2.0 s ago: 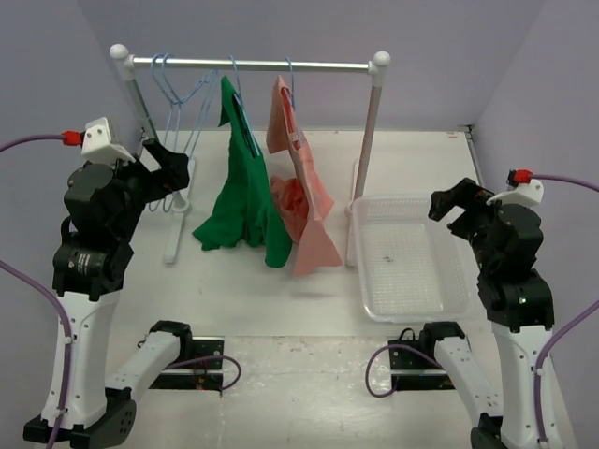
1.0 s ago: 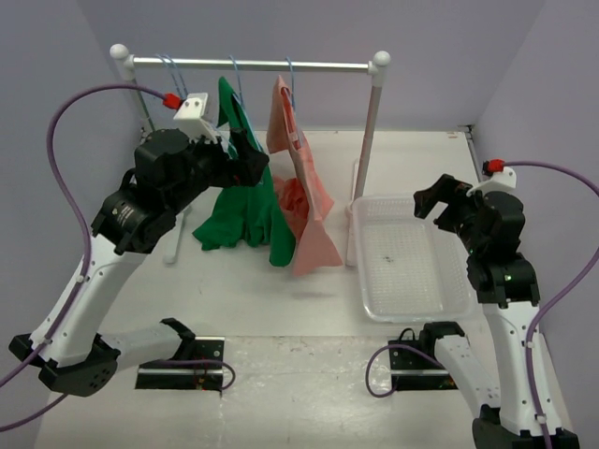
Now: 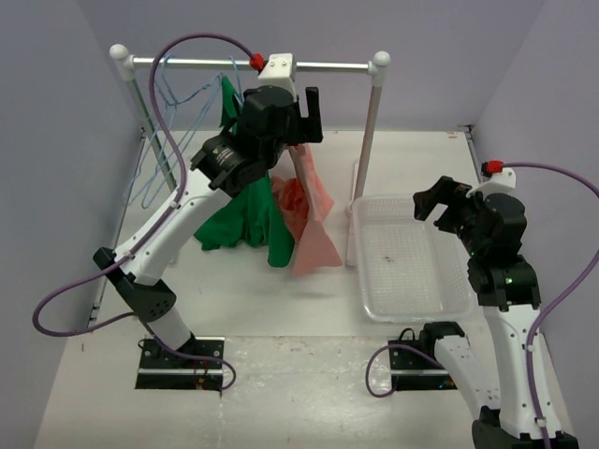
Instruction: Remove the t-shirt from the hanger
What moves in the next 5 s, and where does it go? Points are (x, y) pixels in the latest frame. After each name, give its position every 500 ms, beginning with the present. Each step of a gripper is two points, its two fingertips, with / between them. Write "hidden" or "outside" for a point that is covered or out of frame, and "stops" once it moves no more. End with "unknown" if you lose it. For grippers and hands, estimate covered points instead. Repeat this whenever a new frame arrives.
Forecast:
pink t-shirt: (302, 192) (302, 192) (302, 185) (286, 190) (277, 225) (258, 255) (258, 255) (268, 240) (262, 251) (281, 292) (283, 296)
blue wire hanger: (295, 126) (293, 126) (294, 126) (277, 138) (269, 195) (243, 231) (238, 233) (234, 219) (244, 201) (281, 168) (290, 138)
robot's left gripper: (280, 118)/(317, 118) (288, 114)/(299, 113) (293, 109)/(293, 109) (272, 112)/(272, 112) (274, 197)/(274, 197) (241, 226)/(241, 226) (239, 232)/(239, 232) (226, 225)/(226, 225) (232, 209)/(232, 209) (277, 161)/(277, 161) (284, 130)/(284, 130)
robot's right gripper: (417, 194)/(452, 203) (419, 195)/(455, 204) (421, 195)/(457, 204) (416, 195)/(452, 202) (379, 211)/(410, 202) (341, 218)/(360, 188) (319, 207)/(320, 198) (355, 166)/(355, 166) (336, 194)/(336, 194) (333, 214)/(334, 213) (324, 226)/(351, 212)

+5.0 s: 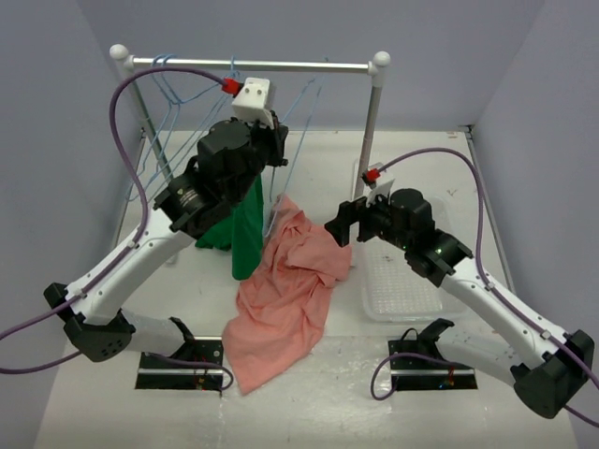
pink t-shirt: (283, 297) (283, 297) (283, 297) (283, 297) (283, 297) (282, 297) (277, 297) (281, 285) (338, 232) (450, 168) (407, 229)
blue wire hanger: (291, 136) (300, 121) (294, 118) (290, 121) (292, 131) (292, 134) (285, 134) (277, 133) (287, 130) (285, 132) (295, 135)
robot's left gripper: (285, 128)/(285, 128) (300, 107)/(300, 107) (294, 105)/(294, 105) (273, 125)/(311, 132) (248, 143)/(286, 153) (206, 190)/(241, 201) (208, 201)/(243, 210) (202, 199)/(238, 207) (209, 196)/(245, 204) (207, 192)/(245, 199) (208, 191)/(247, 197)
robot's right gripper: (326, 225)/(354, 211) (347, 219)/(379, 208) (352, 220)/(384, 209) (352, 221)/(385, 209) (340, 237)/(368, 221) (301, 274)/(325, 255) (270, 288)/(293, 268) (294, 275)/(294, 274) (354, 184)/(355, 184) (483, 101)/(484, 101) (417, 189)/(418, 189)

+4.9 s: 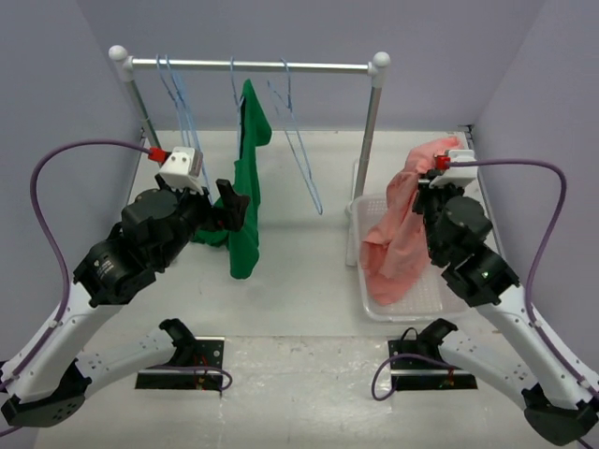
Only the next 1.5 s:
pink t-shirt: (409, 224) (398, 247) (395, 256) (395, 256)
robot's left gripper: (209, 191)/(247, 197) (207, 193)/(245, 197) (210, 194)/(249, 198) (190, 202)/(229, 202)
robot's right gripper: (426, 171)/(427, 171) (401, 234)/(402, 234) (389, 232)/(422, 245) (414, 207)/(449, 220)

